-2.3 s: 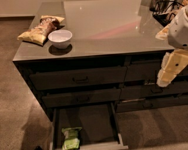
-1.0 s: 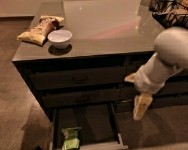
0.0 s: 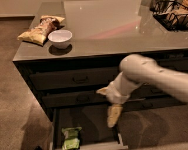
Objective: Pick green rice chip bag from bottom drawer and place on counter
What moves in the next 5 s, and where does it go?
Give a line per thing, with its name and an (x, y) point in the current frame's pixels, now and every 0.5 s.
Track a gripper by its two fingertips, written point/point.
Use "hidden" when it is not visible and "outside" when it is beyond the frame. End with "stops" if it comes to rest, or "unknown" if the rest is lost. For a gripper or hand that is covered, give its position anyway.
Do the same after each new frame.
robot gripper: (97, 92)/(110, 126) (85, 95)/(101, 126) (74, 98)/(92, 125) (64, 102)/(85, 126) (58, 108)/(81, 127) (52, 115)/(77, 129) (50, 122)/(76, 132) (50, 124)/(76, 133) (52, 124)/(77, 133) (54, 130)/(78, 136) (55, 134)/(78, 137)

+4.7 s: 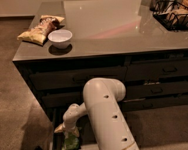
green rice chip bag: (71, 139) (71, 139) (71, 139) (71, 139) (71, 139) (70, 140) (69, 139) (67, 140) (70, 139) (74, 138) (78, 137)
dark gray drawer: (87, 129) (87, 129) (87, 129) (87, 129) (87, 129) (87, 129) (87, 130) (87, 131) (87, 132) stops
robot gripper: (55, 132)/(78, 137) (55, 136)/(78, 138) (55, 137)/(78, 138) (56, 139)/(79, 138) (59, 142)/(79, 139) (62, 143)/(77, 140) (65, 143)/(72, 140) (64, 144)/(68, 140) (66, 144)/(69, 140) (70, 143)/(72, 140) (74, 142)/(76, 139)

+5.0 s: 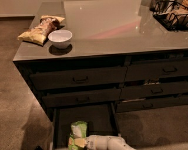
green rice chip bag: (78, 137) (86, 132) (93, 127) (97, 119) (96, 108) (95, 95) (91, 82) (89, 68) (87, 51) (84, 34) (87, 26)
robot gripper: (74, 142)/(76, 139) (83, 136)/(85, 133) (90, 130)/(92, 128) (94, 123)/(96, 121) (95, 111)/(96, 109) (94, 100)/(95, 98) (90, 88)/(92, 86) (86, 73)/(88, 71) (84, 56)/(86, 54) (81, 39)/(83, 36) (84, 30)/(86, 28)

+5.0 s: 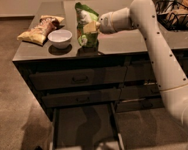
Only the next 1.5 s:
green rice chip bag: (87, 26) (99, 23) (101, 24) (98, 25)
robot gripper: (84, 30)/(86, 28) (95, 27)/(97, 26) (96, 27)/(101, 26) (93, 28)/(101, 28)

